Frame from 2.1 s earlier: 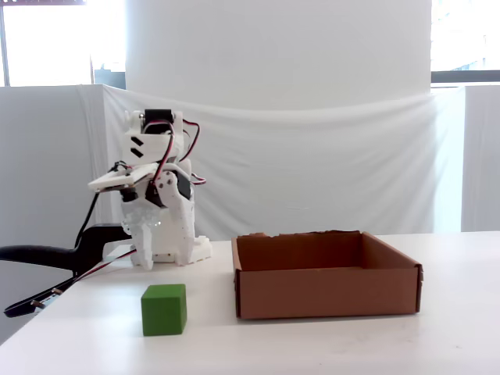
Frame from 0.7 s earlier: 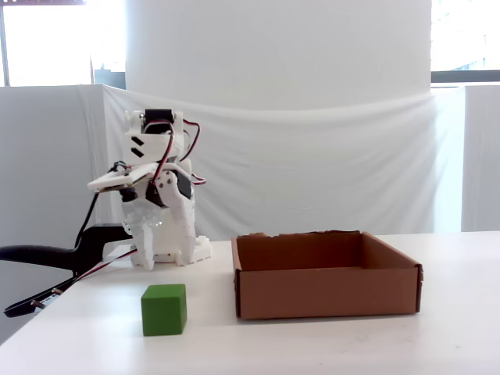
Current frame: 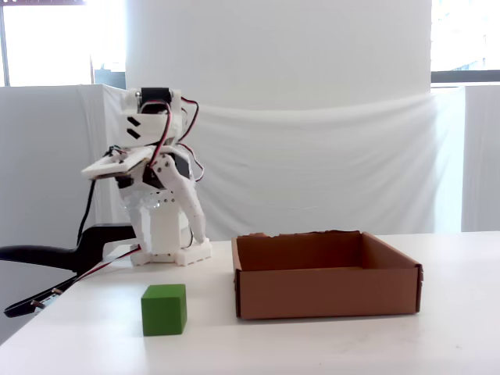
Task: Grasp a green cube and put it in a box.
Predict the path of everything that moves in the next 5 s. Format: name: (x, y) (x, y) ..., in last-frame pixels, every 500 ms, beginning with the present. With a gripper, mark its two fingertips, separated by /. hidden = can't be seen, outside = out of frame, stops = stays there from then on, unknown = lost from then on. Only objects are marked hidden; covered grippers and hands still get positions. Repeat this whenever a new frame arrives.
green cube: (164, 310) (164, 310) (164, 310) (164, 310) (164, 310) (163, 310) (162, 310) (184, 279) (211, 240) (234, 224) (250, 244)
white robot gripper: (147, 252)/(201, 241) (138, 238)/(210, 223) (120, 285)/(202, 277) (128, 297)/(198, 292) (135, 308)/(195, 306) (139, 316)/(192, 316) (138, 318)/(188, 319) (161, 287)/(209, 288) (190, 248)/(235, 247) (213, 228)/(256, 226) (225, 236)/(270, 231)

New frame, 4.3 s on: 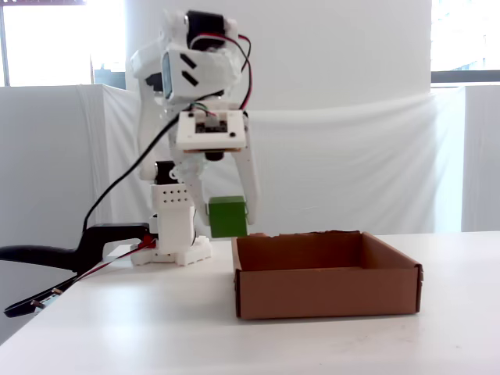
green cube: (227, 216) (244, 236) (260, 255) (270, 267) stops
white robot gripper: (208, 225)/(251, 223) (220, 233)/(265, 229) (232, 241)/(278, 235) (222, 250)/(267, 244) (178, 263)/(219, 259) (143, 270)/(180, 269) (143, 270)/(173, 270) (143, 270)/(180, 269) stops

